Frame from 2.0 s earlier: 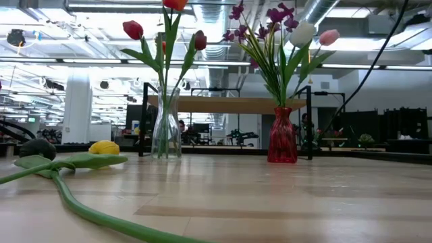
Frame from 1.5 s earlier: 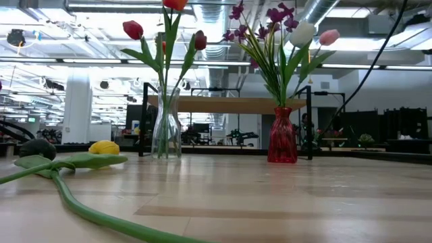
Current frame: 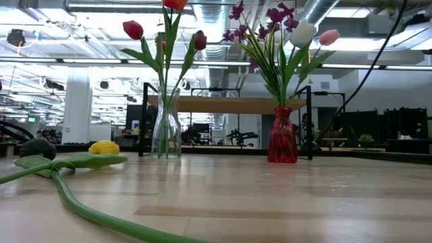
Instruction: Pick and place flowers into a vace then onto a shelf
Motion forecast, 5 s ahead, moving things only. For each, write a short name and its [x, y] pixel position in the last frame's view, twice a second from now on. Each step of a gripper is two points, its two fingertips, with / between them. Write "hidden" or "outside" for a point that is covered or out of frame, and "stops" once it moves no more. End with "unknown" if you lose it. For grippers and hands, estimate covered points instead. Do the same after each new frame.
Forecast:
black tulip: hidden hidden hidden hidden hidden [161, 14] [159, 27] [163, 37] [166, 46] [170, 62] [175, 70]

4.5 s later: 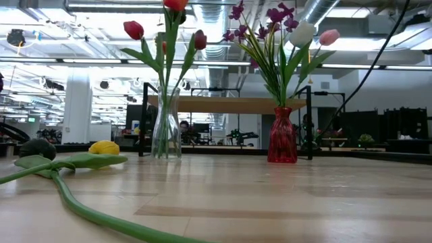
black tulip: [170, 62] [175, 70] [175, 70] [175, 70] [175, 70] [175, 70] [175, 70] hidden hidden hidden [175, 70]
yellow tulip: [76, 161] [76, 161] [76, 161] [76, 161] [76, 161] [76, 161] [76, 161] [75, 163] [74, 165] [73, 171] [82, 130]
black tulip: [69, 190] [69, 190] [69, 190] [69, 190] [69, 190] [69, 190] [69, 190] [71, 190] [74, 189] [101, 178] [94, 178]
robot's right gripper: outside outside outside [255, 30]/[259, 41] [154, 67]/[168, 78] [69, 105]/[90, 114] [83, 131]/[103, 136] [72, 144]/[93, 150] [84, 165]/[101, 170] [98, 181]/[99, 181] [100, 108]/[100, 108]

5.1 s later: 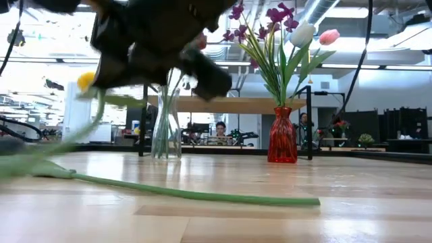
yellow tulip: [84, 122] hidden hidden hidden hidden hidden hidden hidden [219, 5] stops
robot's right gripper: [103, 89]/[103, 89] outside outside outside outside outside outside outside outside outside outside

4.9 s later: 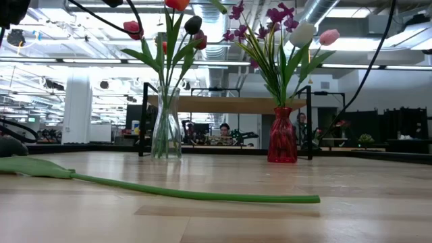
yellow tulip: [218, 5] [220, 3] [207, 12] [200, 19] [185, 31] [168, 27] [151, 23] [151, 24] [162, 32] [162, 44] [162, 47]

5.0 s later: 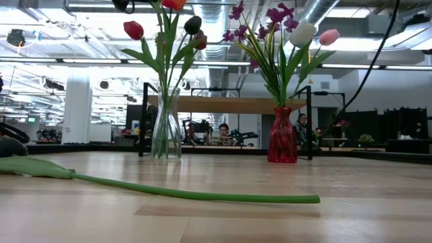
yellow tulip: [162, 47] [161, 62] [161, 63] stops
black tulip: [93, 178] [93, 178] [93, 178] [93, 178] [93, 178] [93, 178] [93, 178] [92, 176] [91, 172] [92, 169] [283, 60]
robot's left gripper: outside [147, 10]/[146, 2] [126, 7]/outside [117, 0]/outside [122, 1]/outside [128, 11]/outside outside outside outside outside outside
robot's right gripper: outside outside outside outside [83, 82]/[105, 97] [78, 91]/[101, 103] [51, 135]/[83, 143] [65, 192]/[93, 190] [75, 202]/[89, 199] [67, 175]/[68, 175] [96, 7]/[96, 7]

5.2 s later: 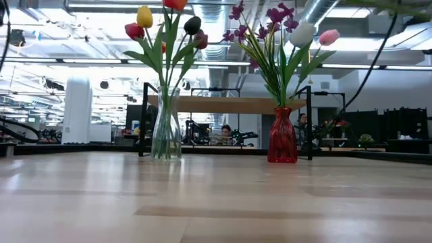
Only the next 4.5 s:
black tulip: [378, 5] [303, 28] [213, 26] [206, 25] [204, 29] [207, 32] hidden hidden hidden hidden
robot's right gripper: outside outside outside outside outside outside outside outside outside/[72, 24] outside/[69, 29]

